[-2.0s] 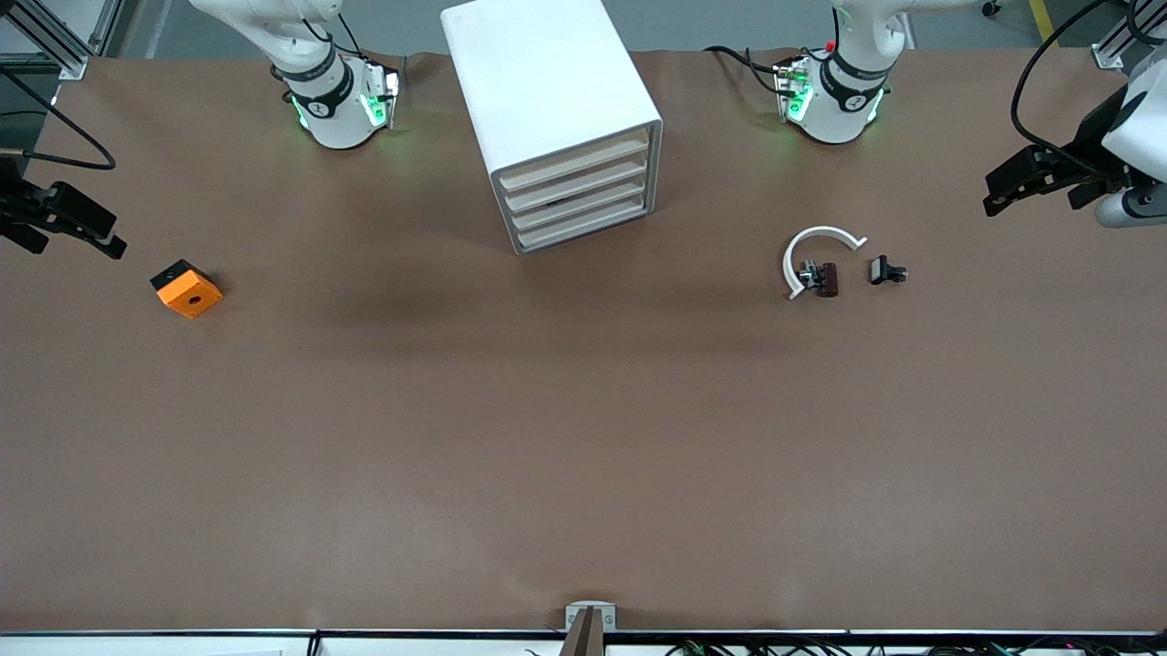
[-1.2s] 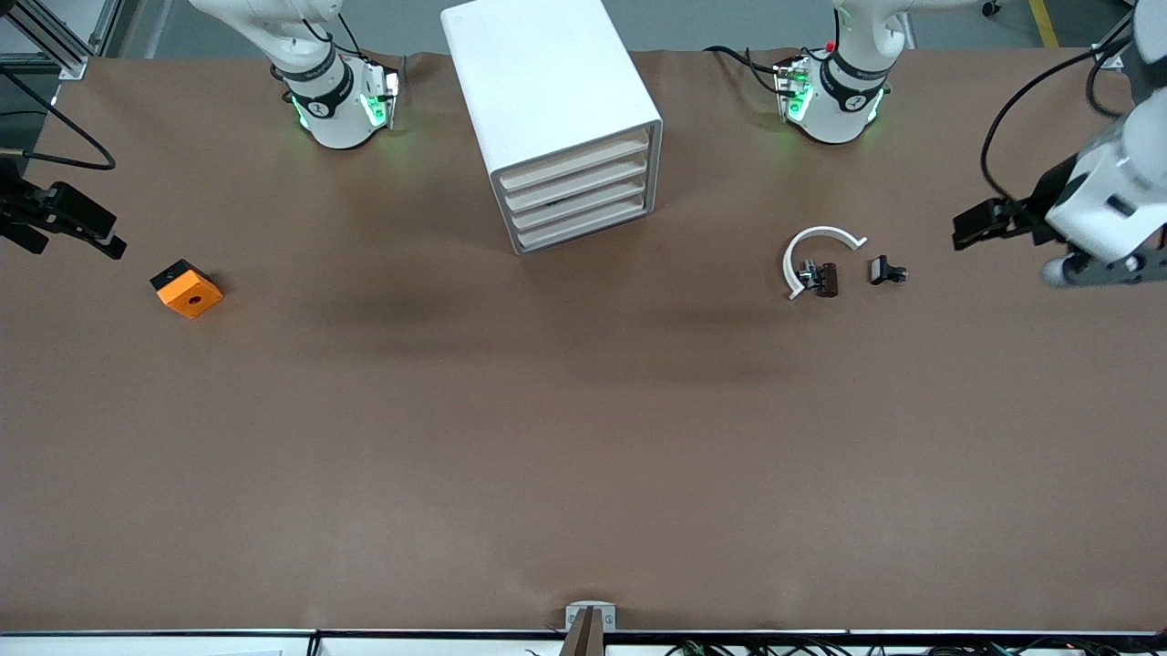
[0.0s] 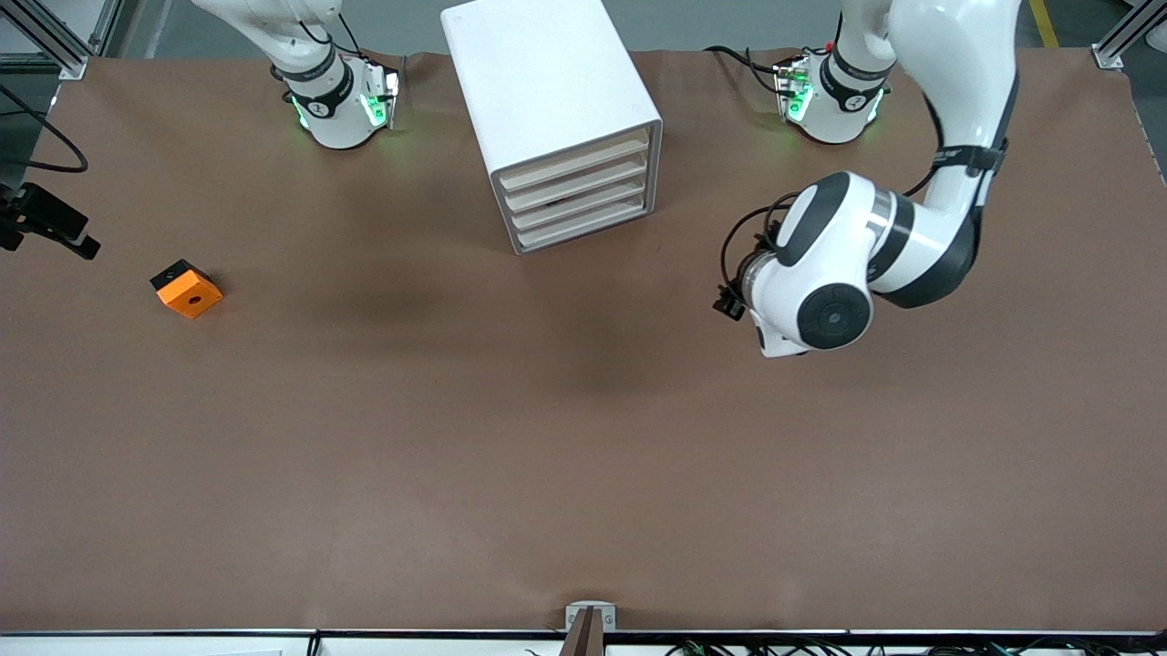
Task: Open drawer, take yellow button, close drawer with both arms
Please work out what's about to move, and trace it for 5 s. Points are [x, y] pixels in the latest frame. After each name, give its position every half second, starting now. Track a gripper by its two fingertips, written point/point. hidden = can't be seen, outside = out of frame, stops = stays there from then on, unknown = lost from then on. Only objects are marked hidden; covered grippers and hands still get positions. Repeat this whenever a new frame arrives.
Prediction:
white cabinet drawer: [551, 86] [551, 86] [551, 86] [551, 86] [551, 86] [553, 92] [577, 152] [587, 176] [593, 191] stops
yellow push button with dark body: hidden hidden hidden hidden hidden hidden [581, 175] [589, 201] [594, 217] stops
robot's left gripper: [722, 283]/[754, 236] [666, 255]/[683, 204] [623, 231]/[623, 191] [594, 207]/[592, 176] [577, 175]/[575, 151] [578, 163]/[577, 157] [605, 219]/[605, 213] [618, 255]/[618, 248] [628, 279]/[628, 260] [671, 327]/[670, 280] [726, 348]/[735, 292]
robot's right gripper: [29, 252]/[99, 259] [33, 252]/[103, 259] [38, 253]/[109, 259] [62, 256]/[134, 259] [67, 260]/[142, 263] [118, 267]/[193, 264] [245, 229]/[312, 241] [399, 197]/[454, 224] [497, 186]/[544, 223] [539, 210]/[579, 249] [562, 211]/[597, 252]

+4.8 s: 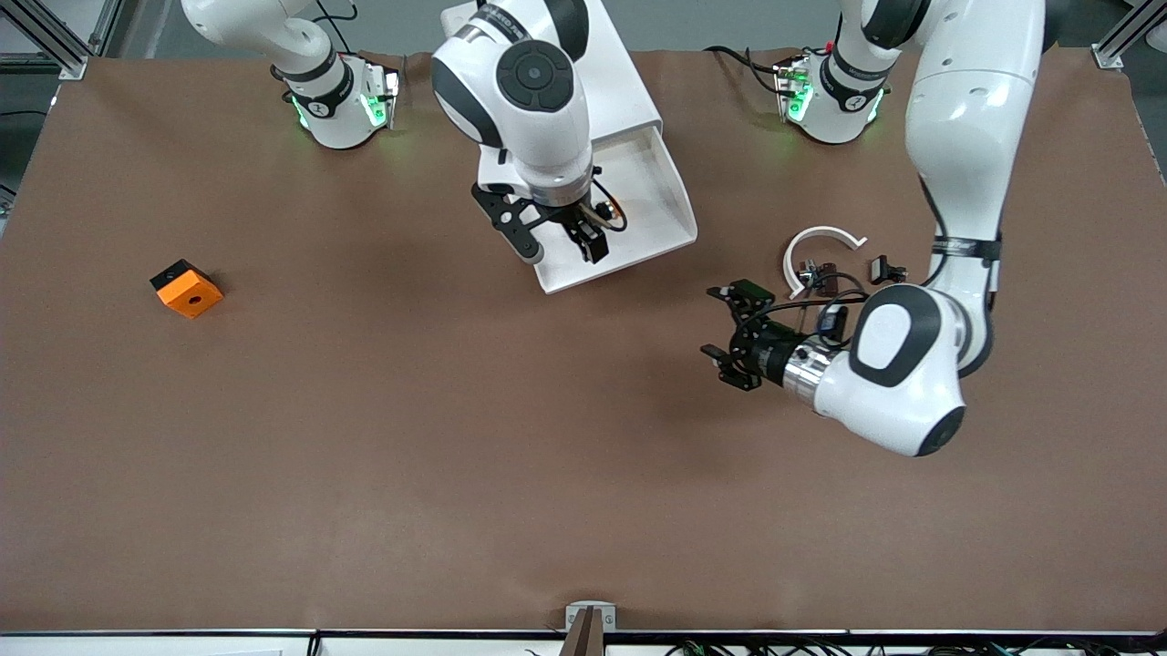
white cabinet drawer: [593, 191] [593, 191] [593, 191] [593, 191] [593, 191] [593, 191] [583, 166] [556, 100] [551, 86] stops
yellow push button with dark body: [594, 217] [594, 217] [594, 217] [597, 217] [583, 217] [491, 234] [339, 286] [232, 352] [201, 379] [217, 392] [225, 394]
robot's left gripper: [705, 343]/[710, 291] [772, 355]/[788, 298] [800, 361]/[825, 308] [794, 363]/[835, 321] [734, 357]/[785, 329] [639, 328]/[690, 311] [597, 270]/[648, 257] [566, 201]/[616, 187] [560, 181]/[608, 166] [608, 261]/[657, 236] [806, 359]/[854, 324]
robot's right gripper: [552, 213]/[588, 255] [565, 200]/[599, 242] [565, 205]/[598, 246] [576, 218]/[591, 236] [575, 221]/[591, 239] [475, 230]/[498, 244] [299, 328]/[326, 331] [216, 387]/[241, 385] [188, 403]/[213, 401] [209, 409]/[231, 408] [217, 409]/[238, 408]

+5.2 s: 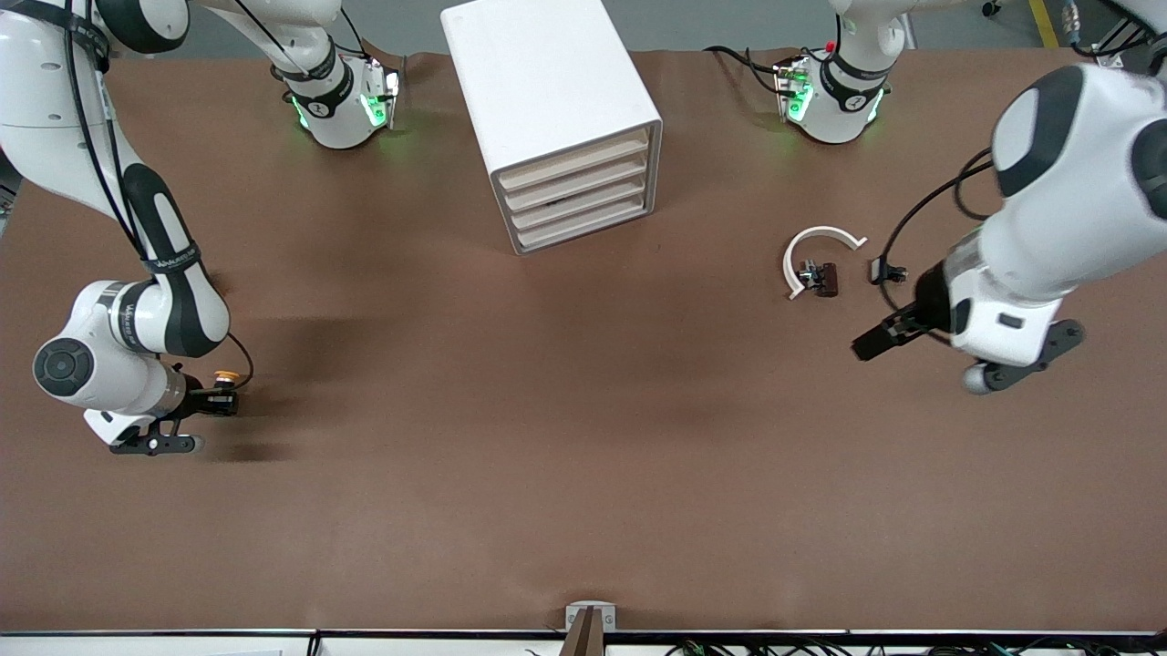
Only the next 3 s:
robot's left gripper: [859, 352]/[912, 322] [950, 313]/[1016, 296] [1001, 234]/[1078, 223] [1007, 195]/[1085, 190] [990, 194]/[1069, 191] stops
robot's right gripper: [215, 408]/[236, 408] [204, 411]/[241, 410] [182, 411]/[234, 409] [173, 396]/[231, 395] [167, 364]/[228, 362] [154, 323]/[218, 320] [116, 268]/[185, 266]

